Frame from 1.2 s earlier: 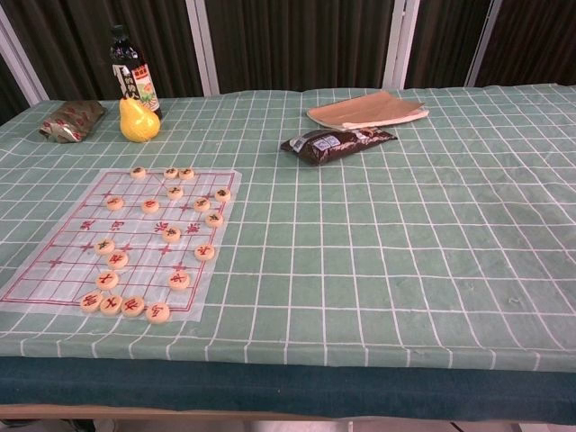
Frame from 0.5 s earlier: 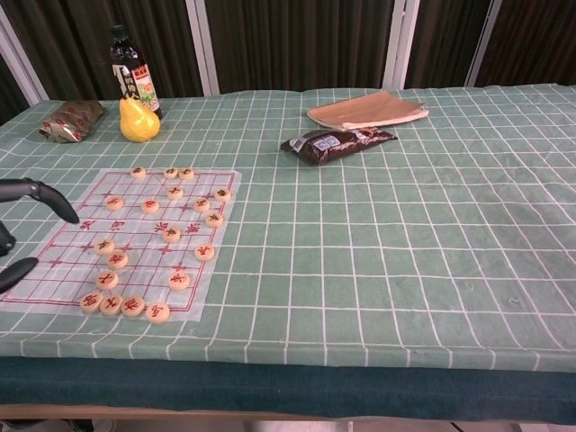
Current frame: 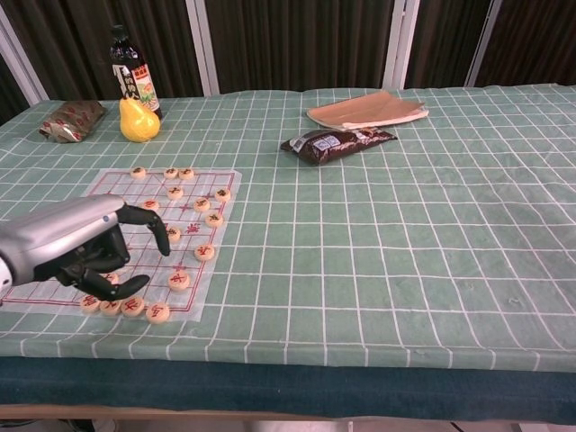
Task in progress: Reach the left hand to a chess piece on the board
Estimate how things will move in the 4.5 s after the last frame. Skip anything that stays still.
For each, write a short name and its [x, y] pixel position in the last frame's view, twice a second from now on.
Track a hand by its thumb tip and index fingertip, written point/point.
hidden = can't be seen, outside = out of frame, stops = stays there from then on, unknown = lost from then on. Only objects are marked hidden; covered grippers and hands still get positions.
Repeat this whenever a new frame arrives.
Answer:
round wooden chess piece with red character: [179, 280] [179, 280] [179, 280] [178, 279] [177, 275] [175, 265] [179, 266] stops
silver and black robot hand: [147, 279]/[167, 253] [188, 273]/[203, 247] [179, 286]/[195, 263] [175, 289]/[189, 268] [174, 286]/[186, 266] [172, 276]/[183, 257] [175, 274]/[188, 253] outside outside outside

